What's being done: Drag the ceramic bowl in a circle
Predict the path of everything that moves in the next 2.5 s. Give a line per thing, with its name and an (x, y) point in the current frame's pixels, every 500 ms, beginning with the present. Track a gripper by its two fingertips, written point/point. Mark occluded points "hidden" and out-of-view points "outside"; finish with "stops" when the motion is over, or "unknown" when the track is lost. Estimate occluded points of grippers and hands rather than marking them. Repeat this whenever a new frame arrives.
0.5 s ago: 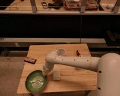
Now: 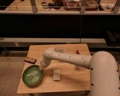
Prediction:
green ceramic bowl: (33, 76) (42, 71) (46, 73) (41, 80) (35, 80) (33, 77)
robot's right gripper: (41, 70)/(41, 70) (50, 67)/(49, 67) (54, 67)/(54, 67) (48, 72)/(48, 73) (42, 72)/(41, 72) (42, 68)/(42, 68)

